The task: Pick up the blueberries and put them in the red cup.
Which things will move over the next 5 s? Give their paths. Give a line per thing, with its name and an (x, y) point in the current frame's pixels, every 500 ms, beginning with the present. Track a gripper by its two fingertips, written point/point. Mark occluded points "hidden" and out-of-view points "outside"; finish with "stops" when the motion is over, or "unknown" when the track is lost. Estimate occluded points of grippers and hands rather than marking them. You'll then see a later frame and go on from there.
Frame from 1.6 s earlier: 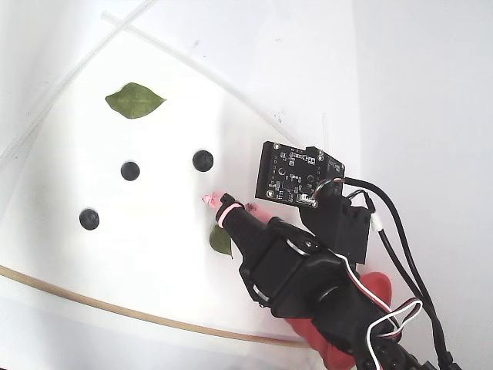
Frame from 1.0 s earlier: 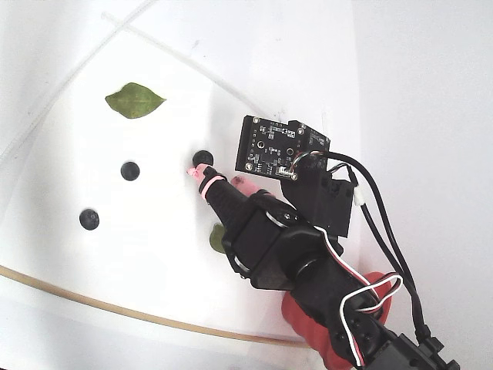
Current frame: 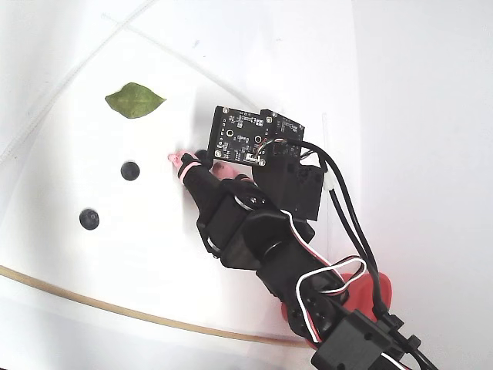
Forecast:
dark blueberry: (203, 160) (205, 164) (207, 167) (210, 170) (226, 189) (258, 207) hidden hidden hidden hidden hidden
black gripper with pink tips: (173, 157)/(215, 166) (177, 160)/(216, 169) (180, 163)/(216, 171) (183, 166)/(217, 174) (203, 183)/(235, 190) (235, 202)/(268, 209) (269, 219)/(299, 227) (295, 246)/(321, 253) (322, 274)/(342, 279) (344, 298)/(361, 303) (353, 310)/(369, 314)

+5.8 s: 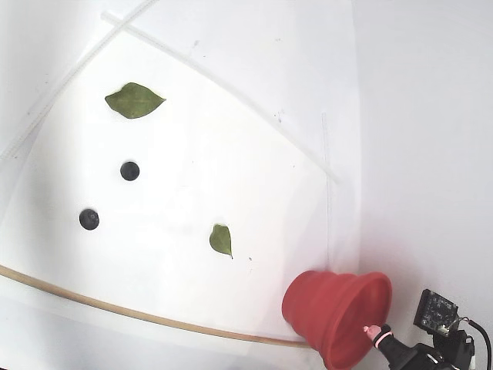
black gripper with pink tips: (367, 329)/(381, 332) (354, 311)/(373, 318) (342, 294)/(365, 304) (317, 279)/(346, 290) (275, 270)/(309, 276) (232, 261)/(272, 262) (198, 247)/(240, 246) (169, 229)/(211, 230) (140, 211)/(183, 213) (121, 197)/(165, 201) (110, 186)/(154, 191)

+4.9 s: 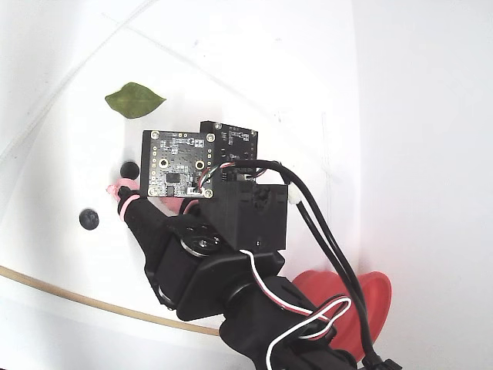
dark blueberry: (130, 171) (130, 171) hidden hidden hidden hidden hidden hidden (196, 205) hidden hidden
black gripper with pink tips: (112, 188)/(156, 193) (104, 180)/(148, 188) (100, 177)/(146, 185) (100, 176)/(145, 183) (101, 173)/(144, 181) (106, 170)/(143, 179) (115, 175)/(147, 182) (142, 192)/(175, 199) (179, 207)/(213, 214) (216, 222)/(248, 229) (254, 237)/(283, 244)

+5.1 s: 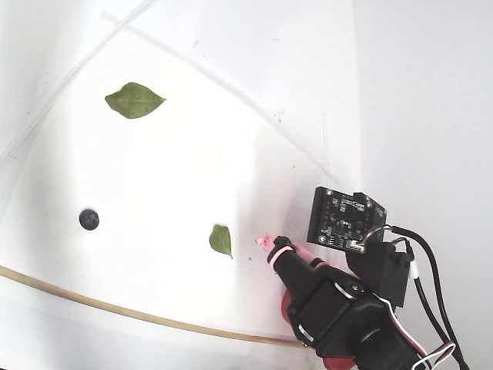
black gripper with pink tips: (261, 240)/(290, 247) (293, 267)/(317, 274) (324, 293)/(343, 299) (337, 318)/(354, 321) (349, 328)/(365, 332) (351, 332)/(367, 336) (352, 329)/(370, 335) (344, 322)/(365, 330) (335, 315)/(360, 325) (322, 308)/(352, 320) (290, 304)/(327, 311)

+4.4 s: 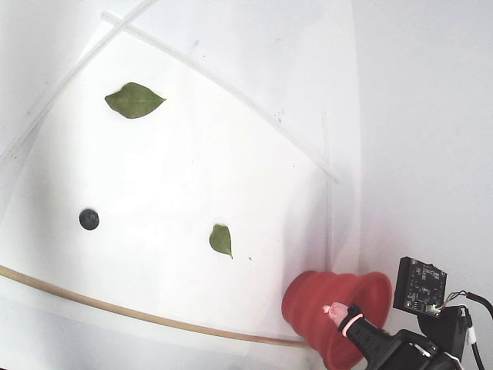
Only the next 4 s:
black gripper with pink tips: (328, 309)/(357, 321) (297, 305)/(332, 313) (260, 305)/(297, 307) (221, 306)/(261, 302) (179, 298)/(221, 292) (142, 287)/(187, 281) (103, 274)/(151, 269) (90, 256)/(134, 252) (78, 247)/(122, 245)

